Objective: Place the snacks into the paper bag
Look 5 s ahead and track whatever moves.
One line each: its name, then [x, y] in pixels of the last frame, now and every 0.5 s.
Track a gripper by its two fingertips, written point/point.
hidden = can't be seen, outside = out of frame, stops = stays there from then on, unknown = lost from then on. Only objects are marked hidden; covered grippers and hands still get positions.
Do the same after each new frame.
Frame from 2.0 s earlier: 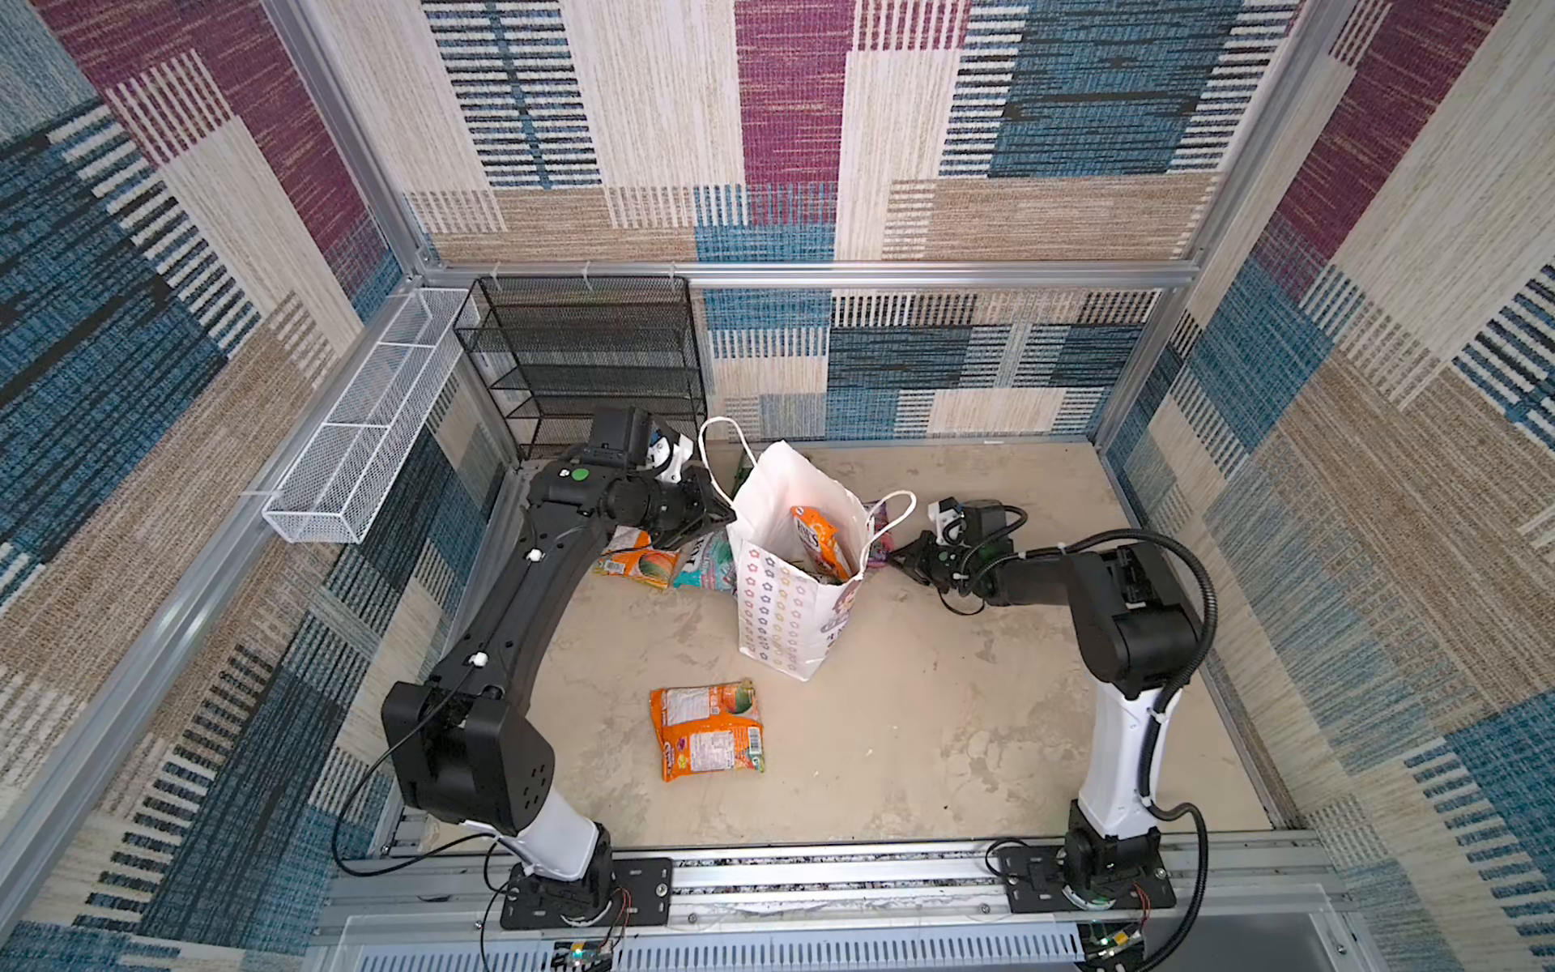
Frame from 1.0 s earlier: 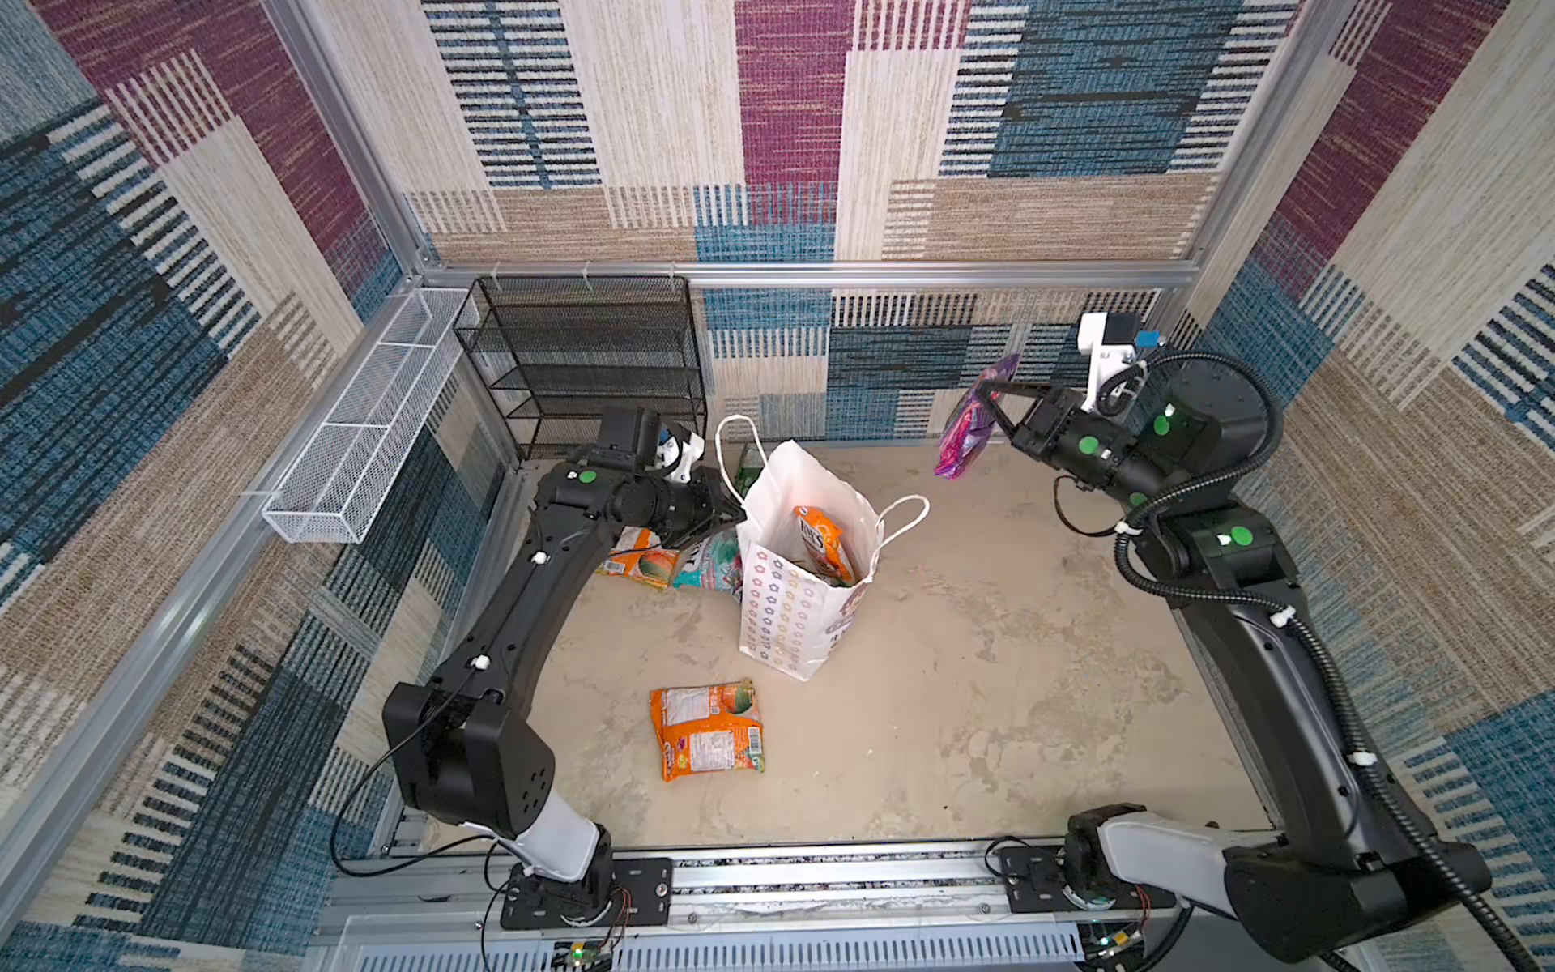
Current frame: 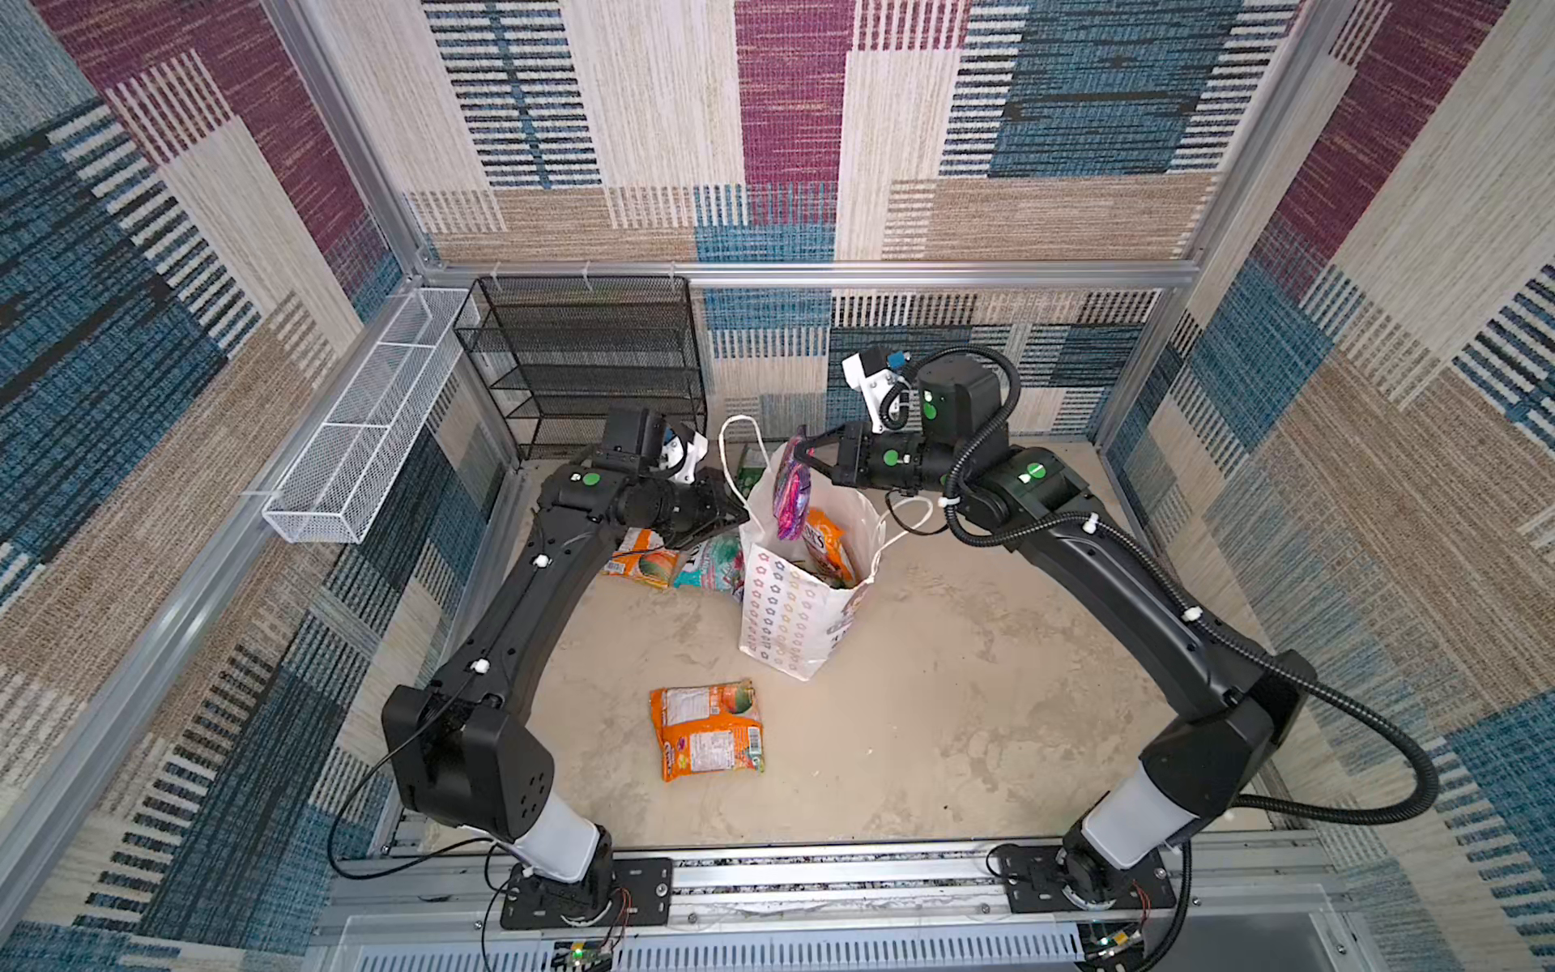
white patterned paper bag: [804, 564] [807, 564] [805, 564] [801, 564] [800, 564] [799, 564] [799, 564] [834, 557] [884, 559] [914, 563] [917, 564]
purple snack packet: [792, 488] [797, 522] [795, 537] [795, 549] [802, 561] [804, 566] [806, 566] hidden [894, 549] [910, 565] [913, 567]
robot's left gripper: [747, 517]/[748, 517] [746, 516]/[747, 515] [746, 516]/[747, 515] [743, 516]/[744, 515] [743, 516]/[743, 515] [744, 517]/[744, 516] [744, 517]/[746, 517] [779, 512]/[780, 512] [825, 521]/[837, 517] [800, 531]/[854, 518] [731, 585]/[793, 578]
robot's right gripper: [796, 450]/[798, 451] [788, 468]/[789, 468] [804, 512]/[805, 512] [795, 532]/[798, 532] [798, 479]/[823, 477] [876, 458]/[925, 465] [892, 505]/[896, 506] [912, 462]/[913, 463] [940, 445]/[941, 446] [970, 469]/[972, 469] [988, 474]/[989, 475]

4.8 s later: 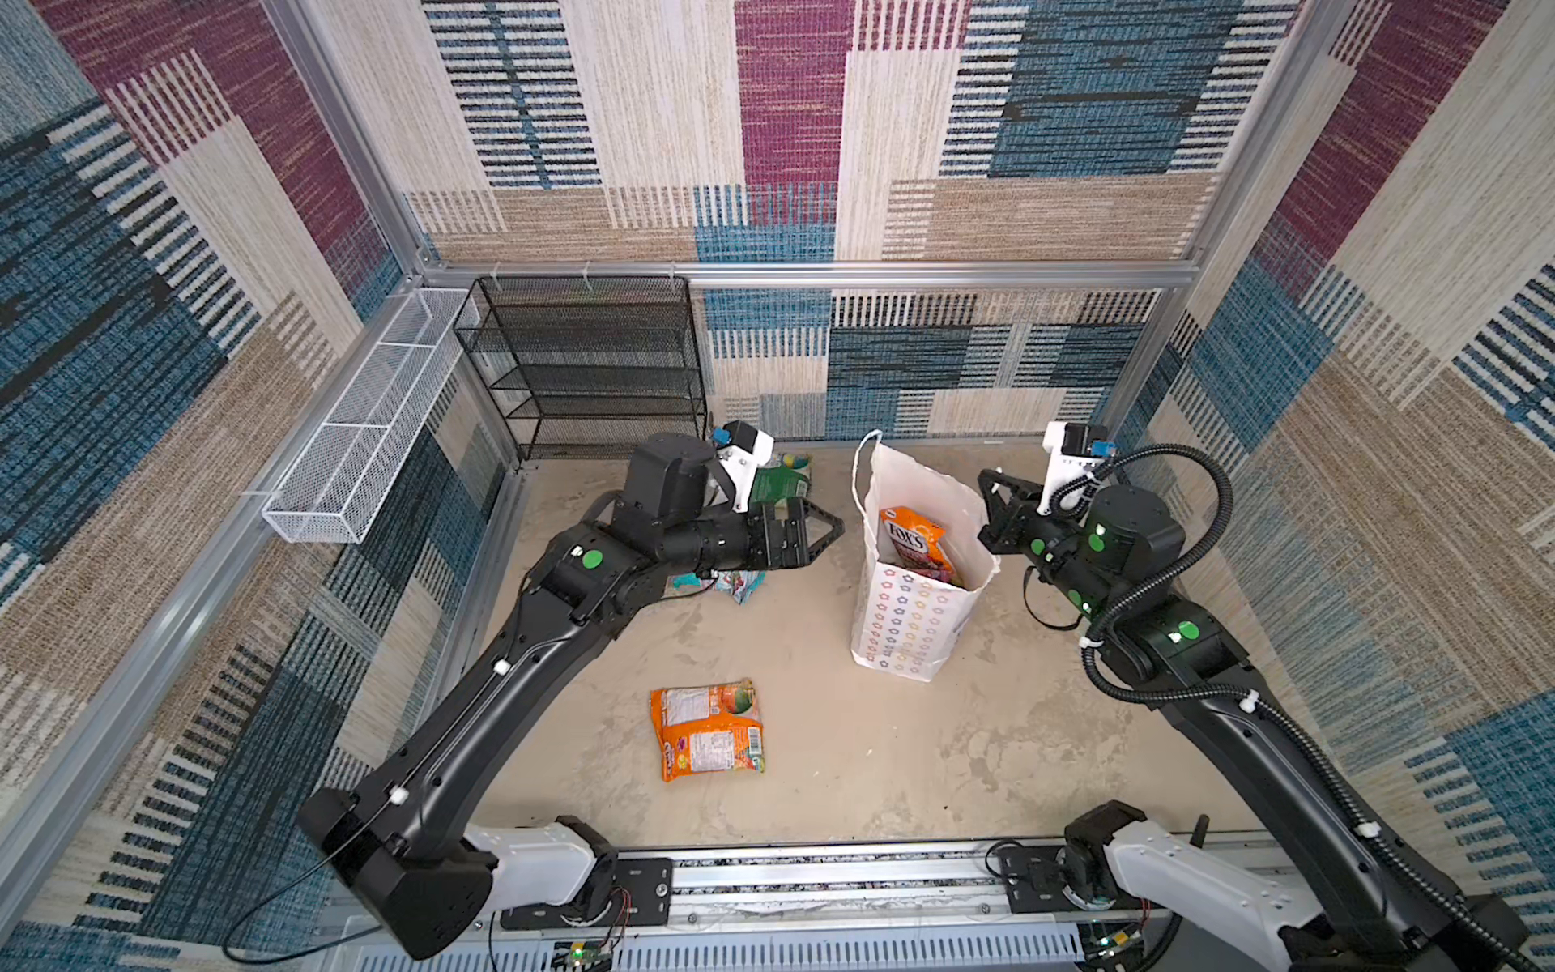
orange snack packet: [707, 729] [707, 729] [707, 729] [707, 729] [707, 729] [719, 721] [731, 712] [736, 712] [738, 710] [739, 706] [735, 686]
robot's left gripper: [786, 533]/[841, 528] [658, 708]/[725, 688] [644, 776]/[708, 744] [655, 758]/[712, 722] [663, 760]/[710, 729] [678, 751]/[716, 725] [690, 738]/[706, 727] [684, 736]/[711, 716] [682, 738]/[713, 716] [702, 724]/[717, 713] [708, 702]/[712, 700]

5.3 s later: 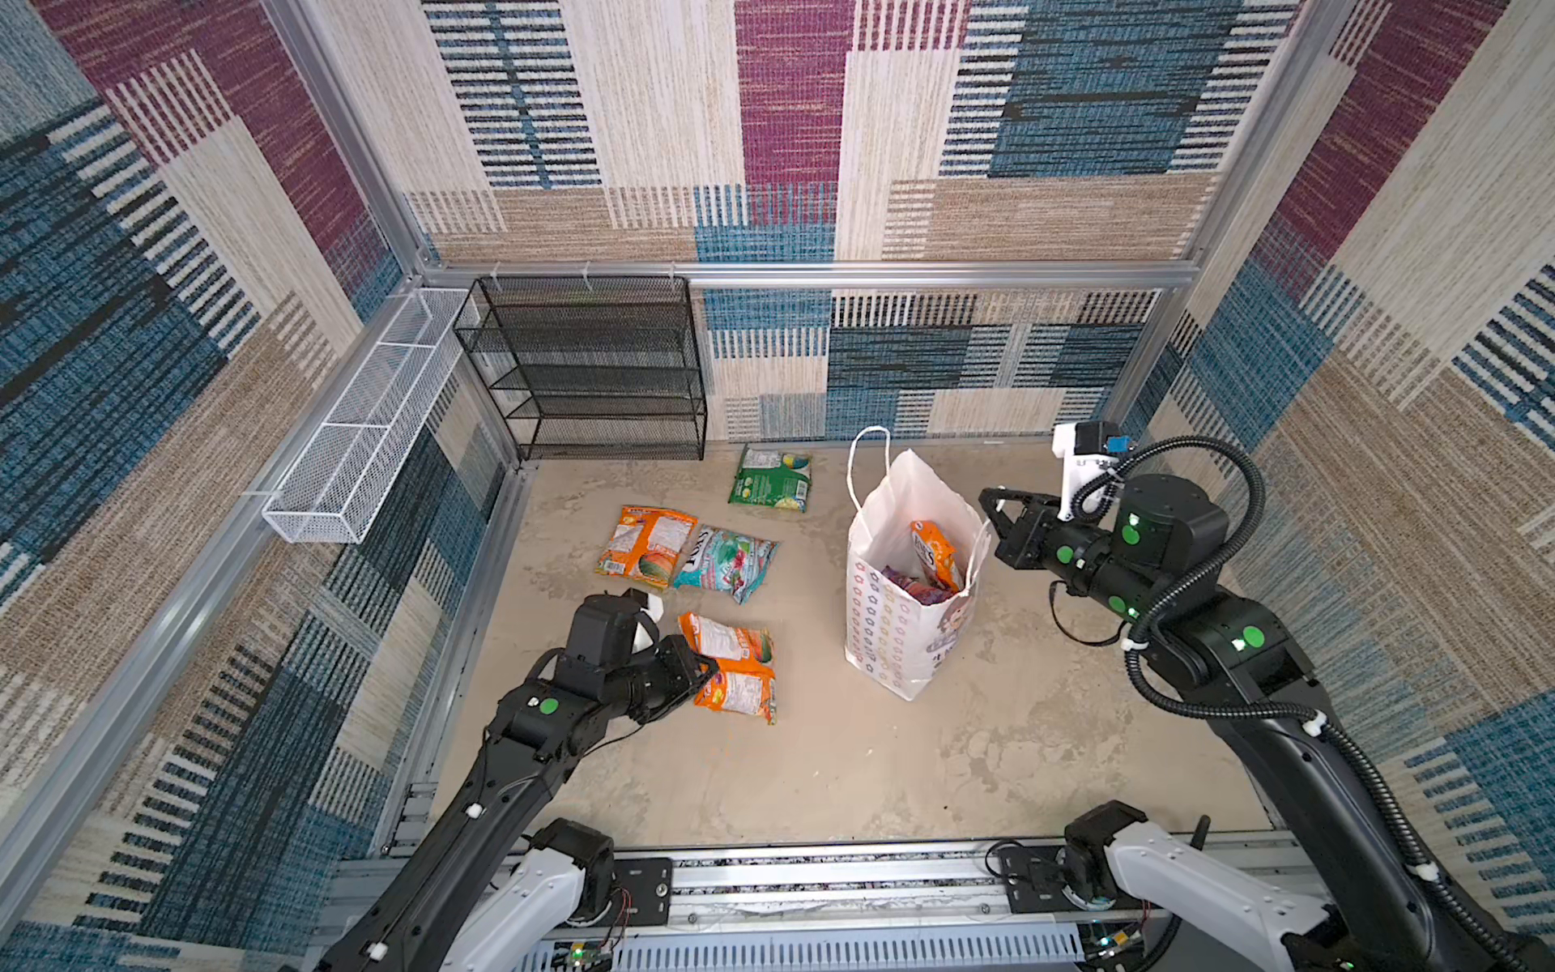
orange snack packet: [729, 666] [759, 568] [868, 506] [948, 510] [943, 552] [949, 574] stops
robot's left gripper: [712, 668]/[716, 666] [735, 571]/[739, 570] [852, 501]/[857, 501] [934, 513]/[940, 514] [936, 557]/[942, 559] [951, 565]/[966, 570] [927, 532]/[987, 547] [912, 497]/[978, 513] [767, 542]/[837, 547] [682, 646]/[734, 612] [689, 606]/[724, 563]
robot's right gripper: [982, 495]/[984, 495] [989, 513]/[991, 513] [996, 514]/[997, 514] [999, 517]/[1000, 517] [994, 518]/[995, 518] [989, 521]/[990, 521] [997, 524]/[999, 524] [1002, 520]/[1004, 520] [1006, 522]/[1008, 522] [1011, 525]/[1012, 525] [1018, 530]/[1020, 530]

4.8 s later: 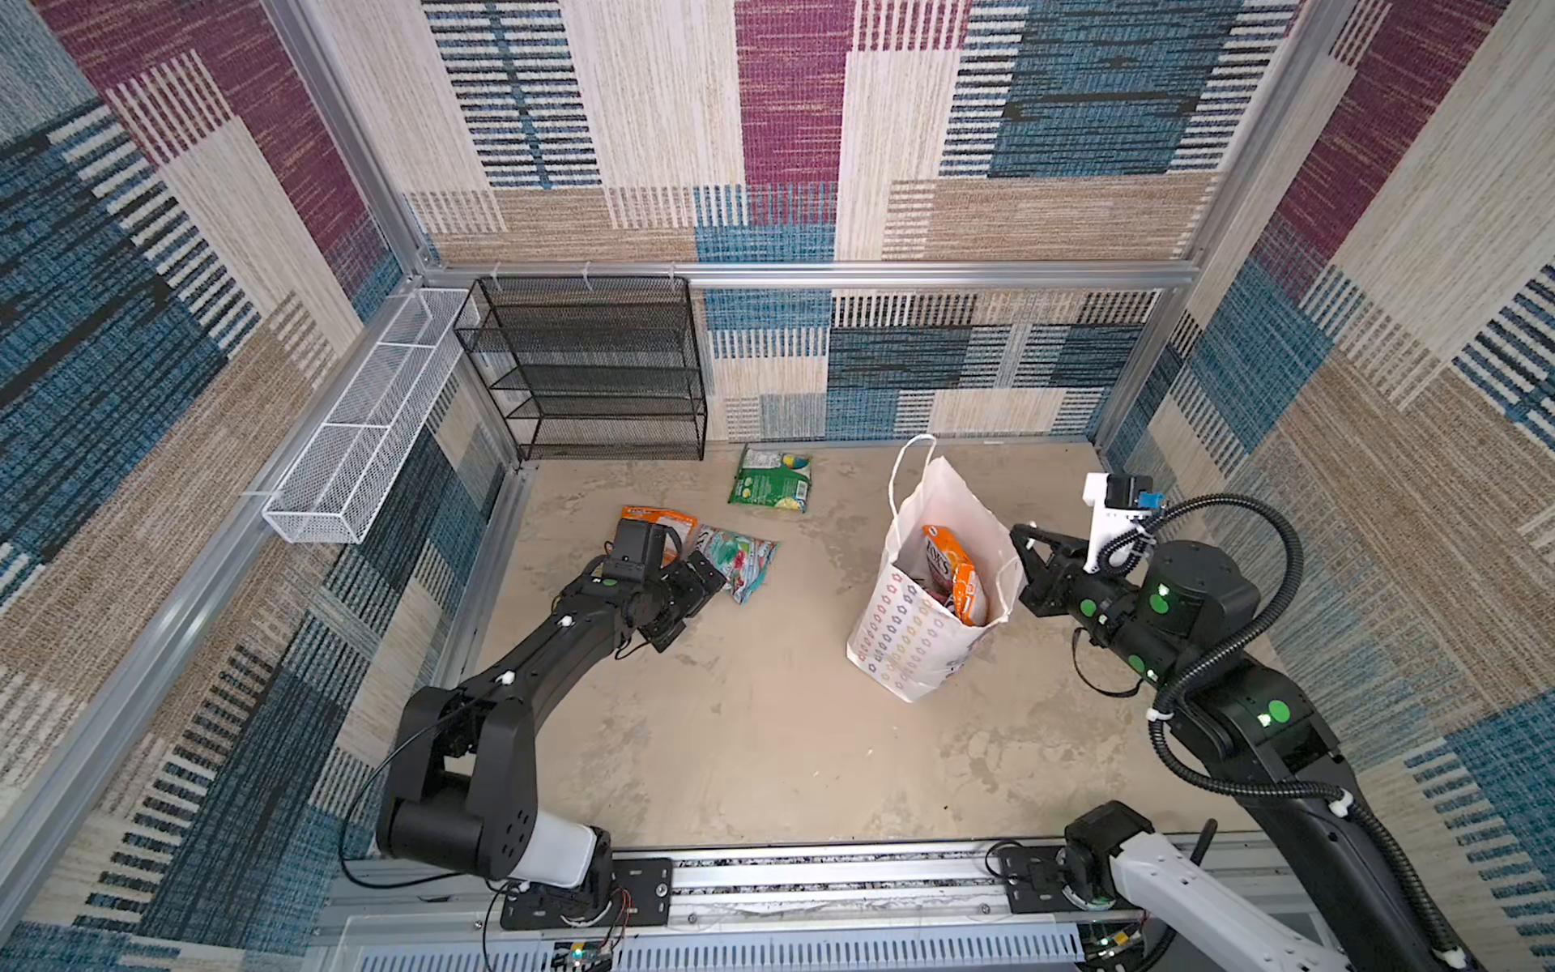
teal snack packet: [724, 564] [725, 563] [729, 562] [729, 561] [729, 564] [717, 578] [737, 573] [791, 549] [871, 516] [913, 527] [931, 561]
robot's left gripper: [684, 622]/[723, 579] [692, 594]/[723, 552] [695, 590]/[719, 560] [704, 580]/[714, 568] [709, 561]/[711, 559] [688, 577]/[690, 574] [690, 577]/[693, 575] [767, 539]/[770, 538] [859, 505]/[863, 505] [919, 504]/[923, 505] [934, 541]/[938, 543]

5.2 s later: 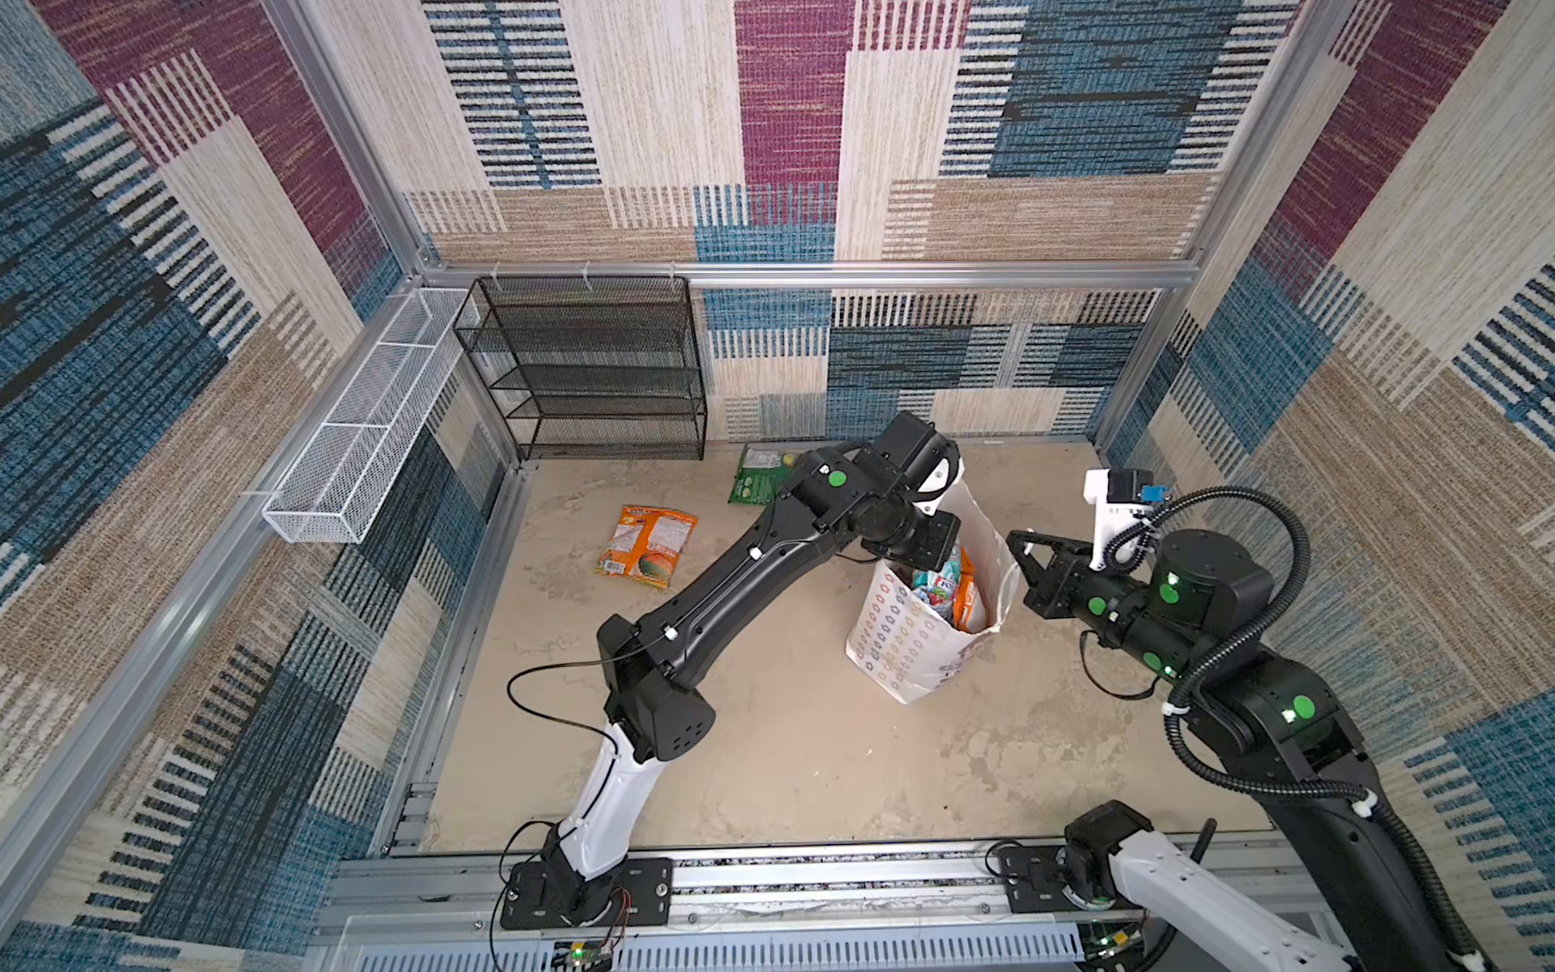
white patterned paper bag: [928, 581] [931, 583] [931, 583] [931, 583] [931, 583] [931, 583] [930, 583] [912, 584] [862, 600] [880, 617] [880, 616]
orange snack packet: [962, 588] [967, 594] [966, 589] [964, 585] [962, 581] [962, 581] [961, 580] [935, 576] [864, 573] [887, 598] [887, 598]
teal snack packet: [935, 573] [944, 586] [940, 581] [934, 575] [928, 569] [928, 569] [926, 568] [899, 568] [827, 580] [840, 607] [839, 606]
robot's left gripper: [944, 555]/[948, 556] [957, 567]/[961, 568] [942, 556]/[973, 564] [923, 520]/[988, 543] [849, 476]/[915, 493] [862, 454]/[905, 461] [890, 453]/[904, 454] [873, 458]/[875, 458] [821, 510]/[823, 510] [766, 535]/[830, 539] [706, 586]/[769, 589]
robot's right gripper: [1010, 536]/[1011, 537] [1004, 541]/[1005, 541] [1008, 541]/[1009, 541] [1008, 545]/[1009, 545] [1012, 546]/[1013, 546] [1012, 547]/[1013, 547] [1009, 539]/[1010, 540] [988, 518]/[989, 518] [951, 497]/[952, 497] [949, 506]/[950, 507] [962, 506]/[963, 507]

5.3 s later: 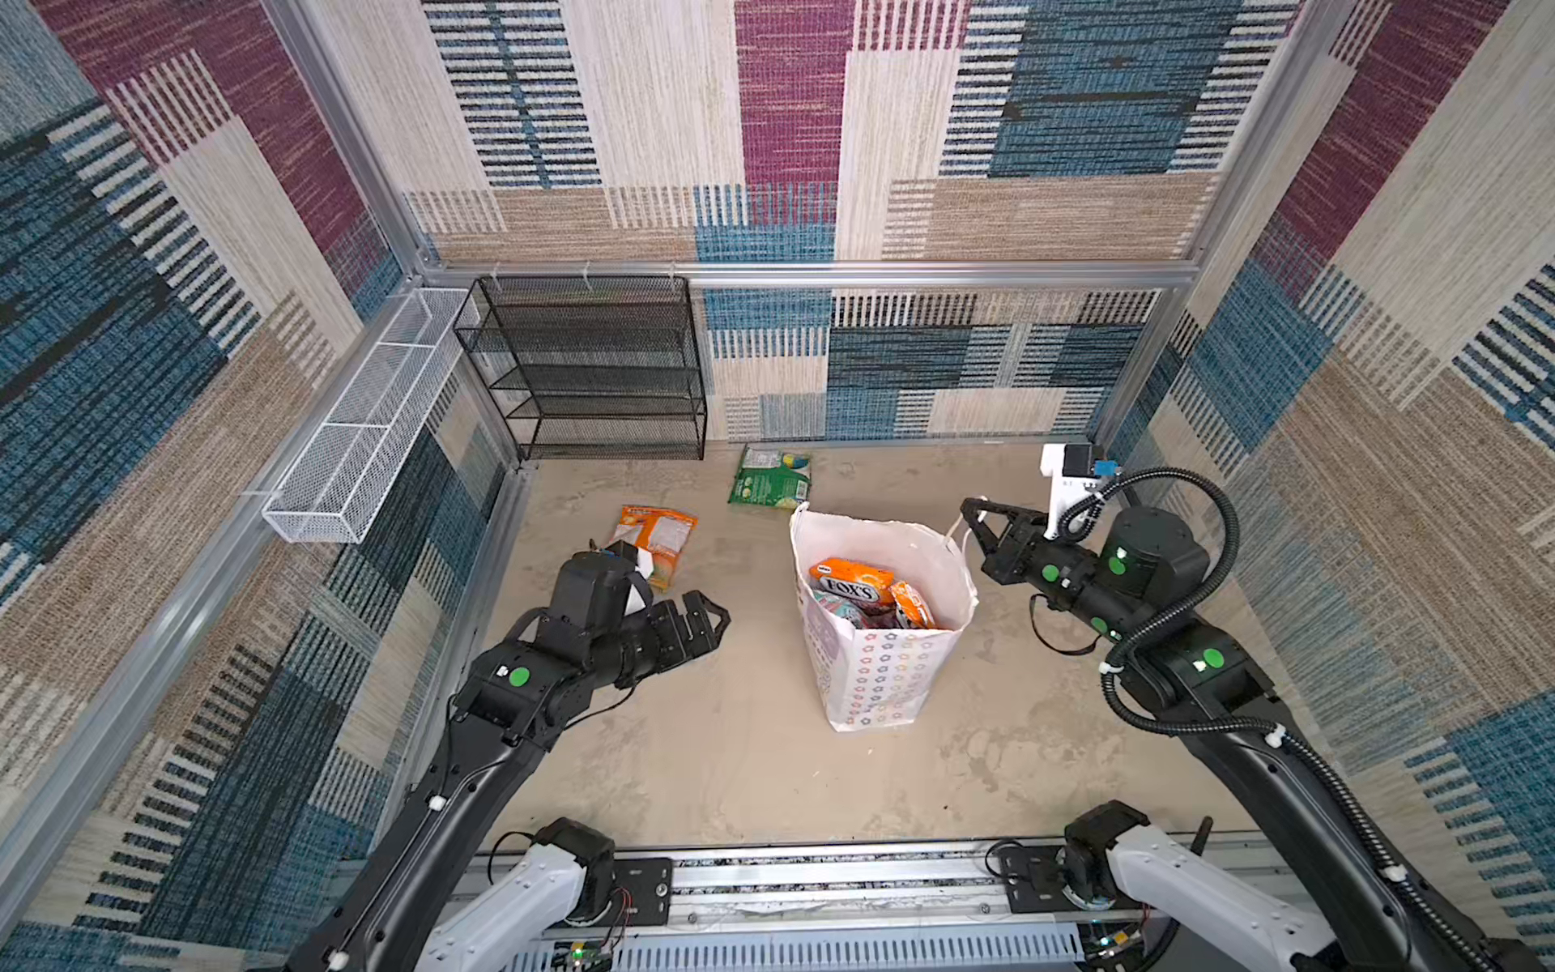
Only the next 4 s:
orange snack packet: [646, 547] [646, 547] [646, 547] [646, 547] [646, 547] [648, 552] [644, 569] [639, 582] [687, 538]
robot's left gripper: [669, 643]/[726, 616] [638, 623]/[670, 572] [641, 581]/[664, 543] [636, 579]/[659, 544] [637, 582]/[655, 559] [641, 576]/[646, 569] [632, 602]/[638, 595] [622, 612]/[628, 604] [655, 596]/[662, 590]

